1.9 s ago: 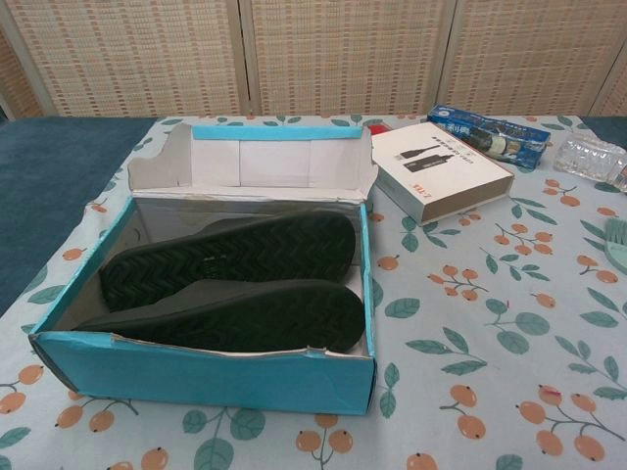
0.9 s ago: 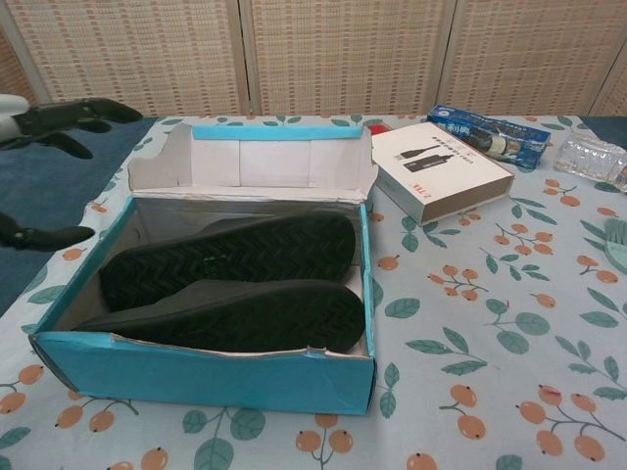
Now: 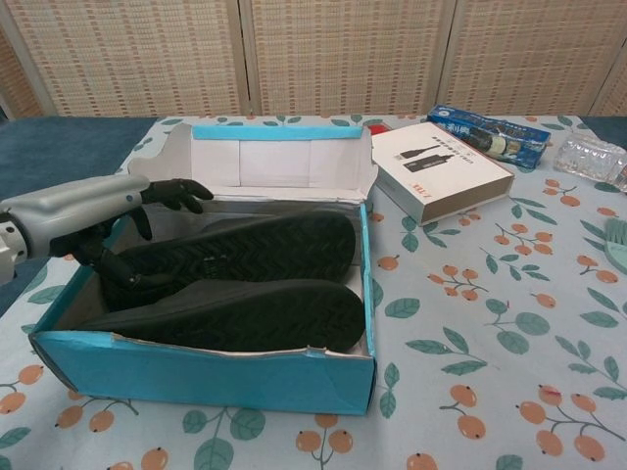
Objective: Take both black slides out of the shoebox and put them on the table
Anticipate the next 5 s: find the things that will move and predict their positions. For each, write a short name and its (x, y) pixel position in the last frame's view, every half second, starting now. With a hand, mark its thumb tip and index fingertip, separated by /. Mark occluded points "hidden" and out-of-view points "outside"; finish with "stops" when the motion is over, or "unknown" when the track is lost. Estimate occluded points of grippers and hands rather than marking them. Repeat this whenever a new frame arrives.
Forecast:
black slide sandal: (235, 258) (233, 252) (224, 246) (197, 192) (90, 138) (14, 130) (10, 186) (28, 216) (39, 251) (41, 258) (41, 258)
black slide sandal: (233, 321) (228, 317) (218, 322) (241, 302) stops
turquoise shoebox: (221, 277) (216, 275) (207, 276) (227, 258) stops
left robot hand: (174, 279)/(213, 196) (159, 297)/(205, 230) (163, 284)/(186, 225) (124, 238)/(161, 173) (25, 194)/(63, 123) outside outside outside (0, 235)/(54, 123) (136, 280)/(188, 170) (213, 311)/(257, 212)

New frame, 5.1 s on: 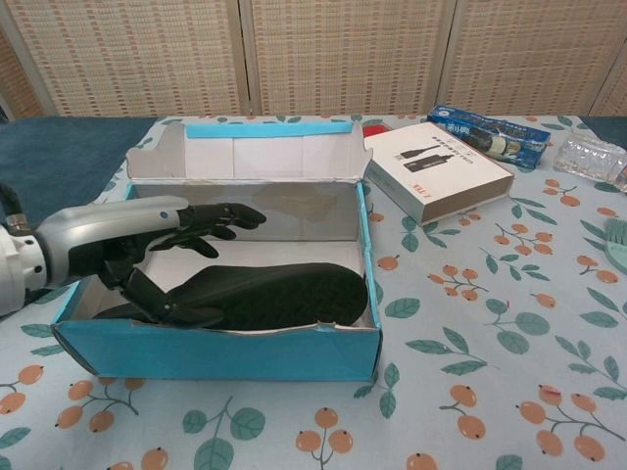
black slide sandal: (241, 302) (213, 321) (225, 295) (220, 231) (209, 241) (222, 229) (229, 215) (195, 150) (82, 131) hidden hidden
turquoise shoebox: (227, 258) (212, 279) (218, 276) (215, 253) (204, 261) (215, 260) (215, 256) (208, 262) (203, 268) stops
left robot hand: (224, 315)/(265, 219) (217, 351)/(244, 284) (221, 320)/(251, 253) (198, 258)/(240, 196) (189, 273)/(227, 208) (203, 260)/(233, 194) (212, 241)/(233, 181) (180, 187)/(193, 112) outside outside outside
right robot hand: outside outside outside outside outside (591, 379)/(521, 249) (500, 420)/(397, 291) (497, 404)/(386, 267) outside outside outside

